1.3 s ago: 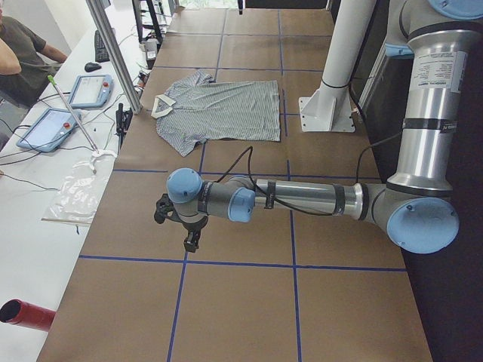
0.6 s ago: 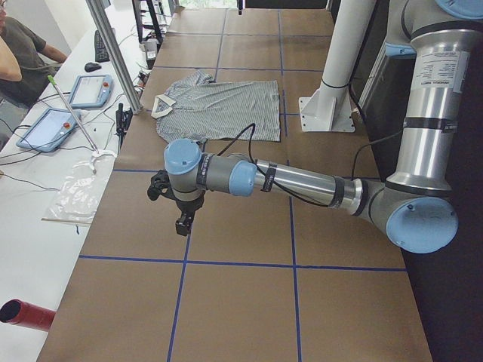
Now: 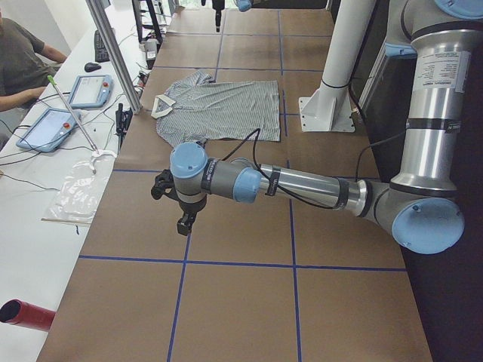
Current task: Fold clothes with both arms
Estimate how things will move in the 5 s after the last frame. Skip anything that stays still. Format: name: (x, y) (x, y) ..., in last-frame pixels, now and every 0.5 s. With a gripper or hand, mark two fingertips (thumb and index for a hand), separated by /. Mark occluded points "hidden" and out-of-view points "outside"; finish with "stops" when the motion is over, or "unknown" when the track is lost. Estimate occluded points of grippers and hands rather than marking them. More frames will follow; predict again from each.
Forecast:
human hand on the left: (44, 88)/(47, 93) (40, 92)/(43, 97) (37, 97)/(39, 102) stops
robot's left gripper: (188, 231)/(201, 207) (187, 227)/(201, 204) (187, 225)/(201, 203) (187, 224)/(201, 201) (188, 223)/(201, 201) (188, 223)/(202, 200) (189, 220)/(202, 197) (189, 218)/(203, 195) (189, 213)/(203, 191) (192, 202)/(205, 179) (187, 170)/(197, 149)
robot's right gripper: (218, 36)/(219, 31) (193, 55)/(197, 50) (189, 69)/(195, 64) (193, 73)/(198, 68) (196, 76)/(201, 71) (198, 77)/(201, 73) (199, 75)/(199, 75) (194, 83)/(194, 83) (189, 93)/(189, 93) (186, 95)/(189, 91) (187, 83)/(194, 77)

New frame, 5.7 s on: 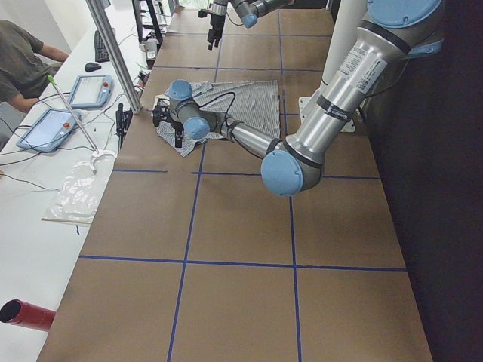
robot's left gripper: (180, 147)/(182, 131) (178, 157)/(178, 142) (180, 158)/(180, 146) (183, 158)/(183, 148) (183, 154)/(183, 150) (184, 140)/(184, 140) (184, 125)/(184, 125) (184, 122)/(184, 122) (192, 119)/(191, 109) (216, 112)/(216, 99) (224, 111)/(225, 97)
robot's right gripper: (211, 53)/(217, 51) (218, 46)/(223, 44) (218, 47)/(223, 45) (217, 48)/(222, 46) (217, 48)/(222, 46) (217, 49)/(222, 47) (217, 49)/(222, 47) (217, 49)/(222, 47) (217, 52)/(222, 50) (233, 71)/(240, 68) (256, 86)/(263, 81)

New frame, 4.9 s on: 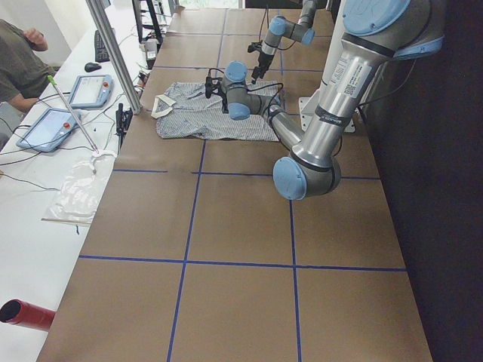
human hand on the right: (25, 32)/(28, 37) (11, 21)/(10, 25) (4, 15)/(1, 19) stops
robot's left gripper: (224, 110)/(224, 96) (225, 113)/(225, 99) (224, 115)/(225, 100) (224, 116)/(225, 102) (225, 116)/(225, 101) (234, 118)/(232, 104) (265, 135)/(262, 123) (275, 141)/(272, 131) (276, 143)/(273, 134) (274, 138)/(274, 138) (280, 129)/(280, 129)
robot's right gripper: (253, 85)/(260, 80) (264, 88)/(272, 82) (270, 88)/(277, 82) (271, 86)/(277, 81) (275, 85)/(276, 84) (276, 81)/(277, 81) stops

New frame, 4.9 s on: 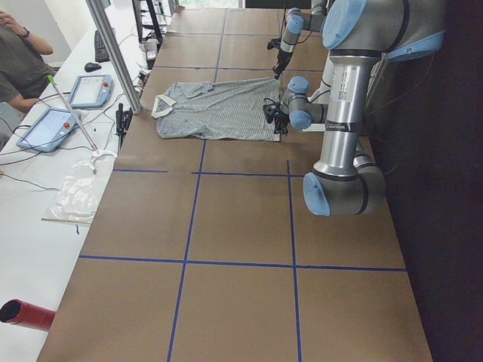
striped polo shirt: (219, 110) (219, 110) (219, 110) (219, 110) (219, 110) (219, 110) (219, 110) (219, 109) (223, 108) (229, 108) (219, 109)
human hand on the right: (4, 14)/(0, 17) (4, 14)/(0, 17) (4, 13)/(0, 16) (41, 41)/(43, 48) outside outside outside outside outside outside outside
robot's left gripper: (278, 131)/(278, 131) (286, 130)/(286, 129) (282, 139)/(280, 133) (281, 141)/(279, 135) (280, 141)/(278, 135) (280, 143)/(277, 136) (278, 141)/(277, 138) (277, 133)/(277, 133) (284, 125)/(284, 125) (290, 121)/(290, 121) (251, 114)/(251, 113)
robot's right gripper: (278, 80)/(278, 79) (278, 79)/(279, 79) (278, 79)/(279, 79) (279, 79)/(279, 79) (279, 79)/(279, 79) (279, 80)/(279, 80) (278, 80)/(279, 80) (279, 80)/(279, 80) (280, 79)/(281, 79) (284, 71)/(284, 71) (260, 71)/(261, 71)

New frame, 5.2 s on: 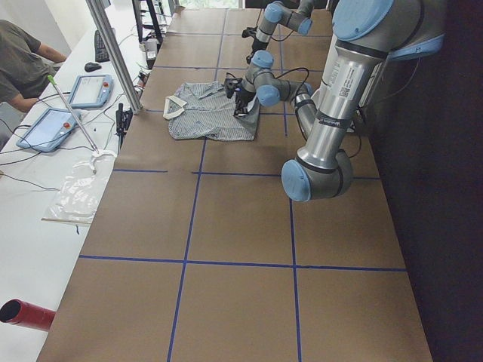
striped polo shirt: (214, 110) (204, 110) (202, 111) (201, 111) (201, 111) (201, 111) (201, 111) (201, 111) (201, 111) (201, 111) (208, 109)
robot's left gripper: (226, 117)/(226, 117) (193, 123)/(193, 123) (182, 133)/(182, 132) (177, 138)/(177, 138) (177, 135)/(177, 135) (179, 137)/(179, 132) (180, 131)/(180, 125) (182, 130)/(182, 123) stops
robot's right gripper: (243, 72)/(243, 72) (212, 70)/(213, 70) (198, 79)/(199, 79) (194, 81)/(194, 81) (192, 80)/(193, 80) (191, 81)/(193, 79) (195, 80)/(203, 76) (209, 79)/(218, 77) (223, 84)/(231, 81) (230, 87)/(238, 83) (234, 86)/(235, 85)

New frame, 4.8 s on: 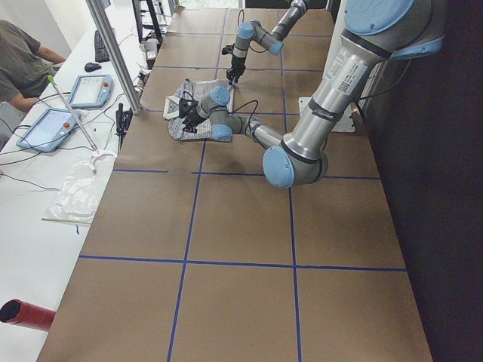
striped polo shirt: (201, 111) (217, 106) (234, 102) (248, 99) (259, 98) stops
robot's left gripper: (184, 131)/(184, 125) (184, 131)/(184, 125) (191, 119)/(191, 113) (209, 104)/(208, 96) (227, 113)/(225, 105) (240, 127)/(237, 120) (251, 129)/(248, 120) (258, 131)/(254, 122) (255, 132)/(253, 124) (255, 134)/(253, 127) (254, 133)/(253, 131)
robot's right gripper: (231, 87)/(237, 84) (235, 84)/(236, 84) (263, 76)/(263, 76) (301, 77)/(302, 76) (281, 73)/(288, 70) (259, 67)/(267, 64) (255, 68)/(264, 65) stops

